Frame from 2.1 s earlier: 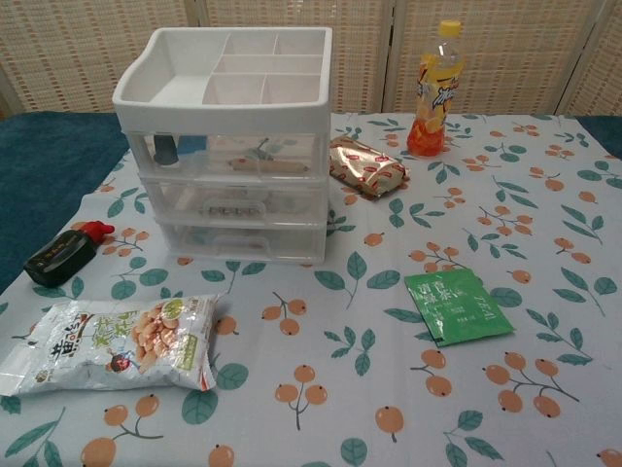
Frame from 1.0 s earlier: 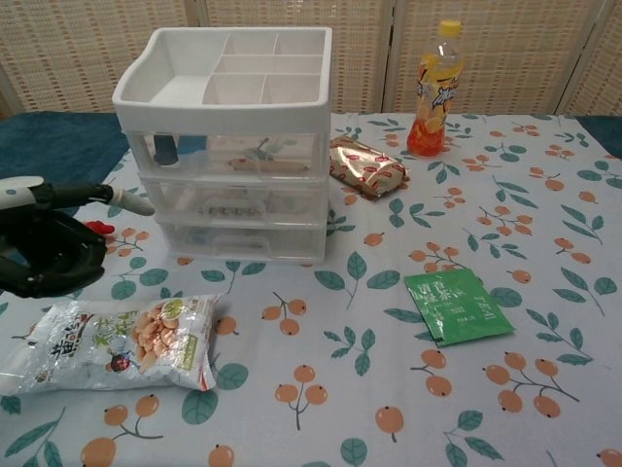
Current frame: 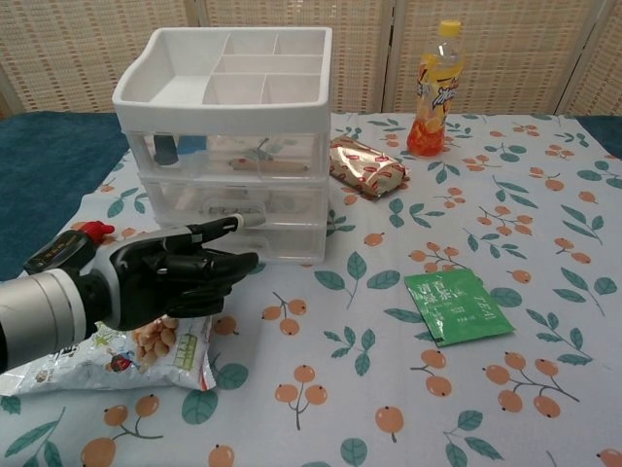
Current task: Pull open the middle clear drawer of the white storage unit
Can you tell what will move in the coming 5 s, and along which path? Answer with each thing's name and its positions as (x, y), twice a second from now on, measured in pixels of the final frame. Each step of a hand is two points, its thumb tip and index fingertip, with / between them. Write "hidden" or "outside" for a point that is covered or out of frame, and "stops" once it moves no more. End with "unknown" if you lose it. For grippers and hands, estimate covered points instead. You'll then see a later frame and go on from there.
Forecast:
five-fingered robot hand: (255, 258)/(262, 219) (251, 241)/(257, 210) (257, 227)/(261, 206) (253, 216)/(259, 204) (254, 218)/(259, 205) (249, 231)/(255, 217) (233, 238)/(241, 223) (205, 262)/(224, 217) (172, 265)/(206, 199) (176, 254)/(208, 185) (185, 258)/(216, 198)

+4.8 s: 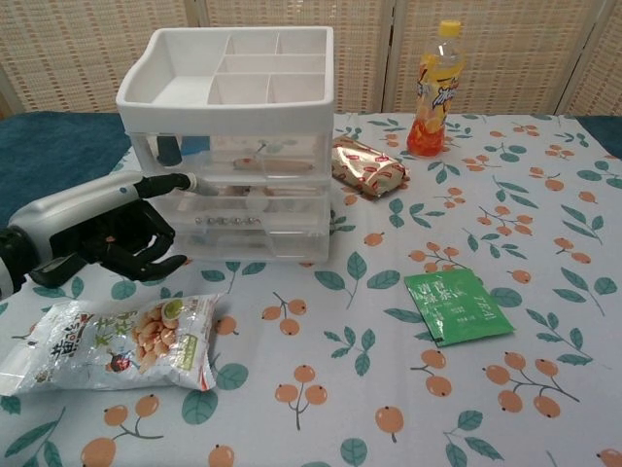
middle clear plastic drawer: (239, 205) (237, 212) (233, 222) (230, 231) (228, 234) (228, 234) (228, 236) (225, 242) stops
small white ball: (259, 202) (258, 210) (252, 225) (246, 238) (246, 242) (246, 242) (248, 245) (242, 256) stops
small white cylinder: (259, 189) (259, 193) (255, 204) (256, 215) (269, 227) (293, 246) (299, 262) (297, 271) stops
small green and black packet: hidden (247, 182) (245, 190) (243, 197) (243, 200) (243, 200) (243, 201) (241, 206) stops
five-fingered robot hand: (184, 259)/(216, 193) (188, 256)/(217, 207) (172, 270)/(205, 224) (158, 283)/(197, 238) (152, 290)/(194, 245) (150, 283)/(193, 232) (162, 295)/(205, 244) (162, 291)/(207, 239) (155, 246)/(203, 201) (165, 193)/(217, 159) (193, 221)/(253, 196)

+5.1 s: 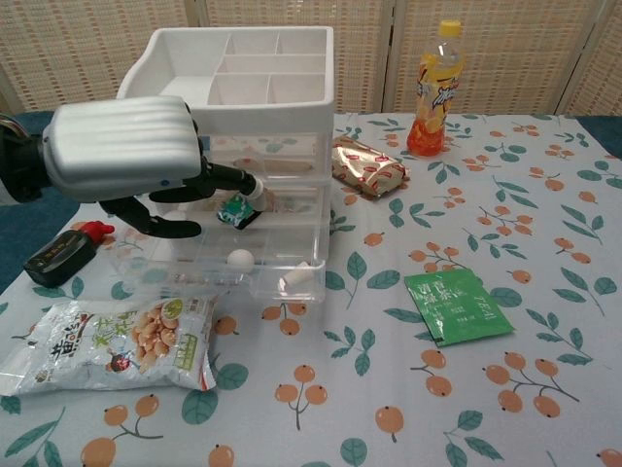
small white ball: (240, 261) (240, 261) (240, 261) (240, 261) (240, 261) (237, 262) (232, 258) (207, 234) (129, 208) (57, 223) (61, 273)
five-fingered robot hand: (198, 230)/(260, 207) (203, 256)/(268, 234) (208, 260)/(271, 247) (215, 262)/(271, 254) (218, 263)/(266, 260) (220, 265)/(254, 265) (218, 262)/(246, 258) (199, 247)/(221, 227) (124, 225)/(142, 200) (54, 240)/(71, 216) (53, 290)/(75, 265)

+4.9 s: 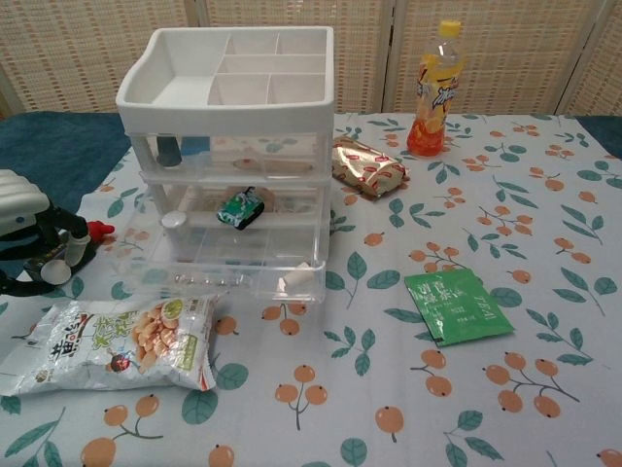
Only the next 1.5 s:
small white ball: (55, 272) (84, 276) (96, 254) (89, 262)
five-fingered robot hand: (52, 287)/(71, 263) (59, 304)/(91, 275) (23, 268)/(64, 228) outside

